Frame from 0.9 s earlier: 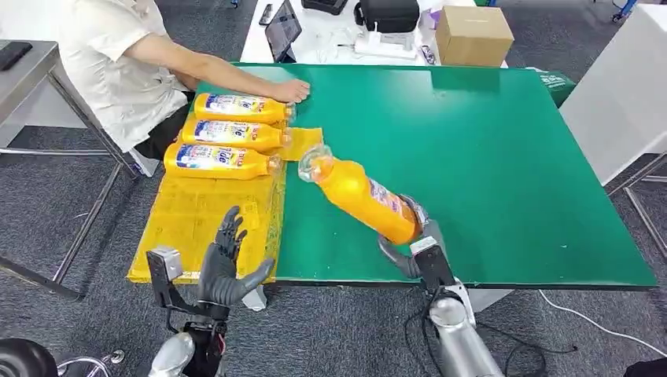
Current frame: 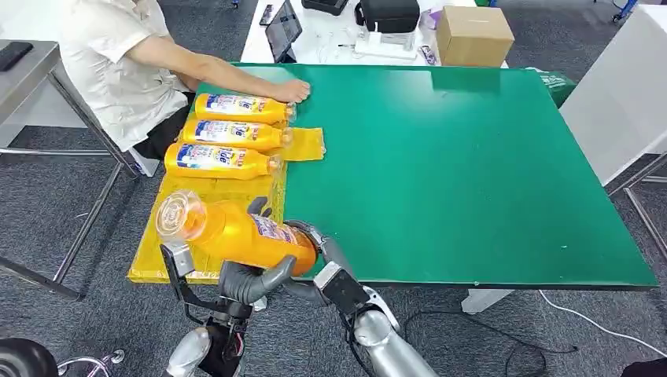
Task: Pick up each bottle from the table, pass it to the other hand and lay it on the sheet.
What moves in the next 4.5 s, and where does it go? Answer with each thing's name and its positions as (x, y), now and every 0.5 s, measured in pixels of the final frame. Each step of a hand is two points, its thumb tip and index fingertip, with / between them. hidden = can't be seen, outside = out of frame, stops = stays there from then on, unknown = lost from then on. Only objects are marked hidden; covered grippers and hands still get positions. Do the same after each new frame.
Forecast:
orange detergent bottle: (244, 235) (253, 229) (252, 225) (252, 225) (233, 211) (218, 193) (235, 187) (232, 190) (245, 202) (250, 202)
left robot hand: (291, 258)/(263, 198) (286, 254)/(258, 199) (280, 248)/(255, 201) (278, 245)/(255, 203) (257, 228)/(236, 190) (243, 208)/(206, 176) (241, 208)/(231, 168) (239, 210)/(234, 172) (247, 213)/(247, 171) (251, 213)/(253, 171)
right robot hand: (283, 281)/(286, 222) (283, 274)/(291, 220) (281, 272)/(290, 219) (278, 276)/(287, 218) (274, 293)/(283, 219) (288, 297)/(292, 218) (293, 289)/(284, 212) (288, 289)/(276, 211) stops

